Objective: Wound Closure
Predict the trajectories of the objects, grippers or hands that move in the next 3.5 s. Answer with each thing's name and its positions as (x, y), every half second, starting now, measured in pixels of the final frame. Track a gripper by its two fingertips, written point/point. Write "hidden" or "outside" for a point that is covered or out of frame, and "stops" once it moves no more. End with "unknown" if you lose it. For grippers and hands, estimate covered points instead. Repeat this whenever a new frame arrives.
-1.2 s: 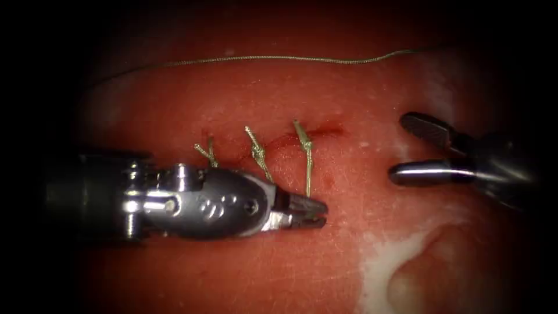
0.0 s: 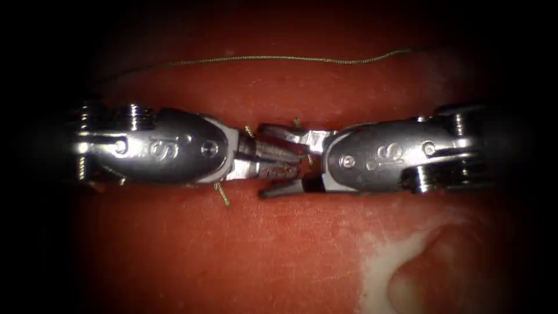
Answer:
short green suture tail: hidden hidden hidden hidden (133, 205) (115, 197) (111, 194) (111, 194)
left gripper: (301, 159)/(298, 171) (305, 164)/(303, 177) (303, 174)/(302, 186) (233, 183)/(231, 199) (162, 192)/(161, 213) (90, 203)/(86, 230) (132, 179)/(129, 232) (186, 143)/(184, 195)
right gripper: (259, 129)/(260, 194) (248, 139)/(251, 193) (252, 152)/(256, 187) (314, 134)/(315, 186) (376, 117)/(374, 185) (387, 115)/(383, 187) (402, 110)/(396, 190) (419, 110)/(411, 192)

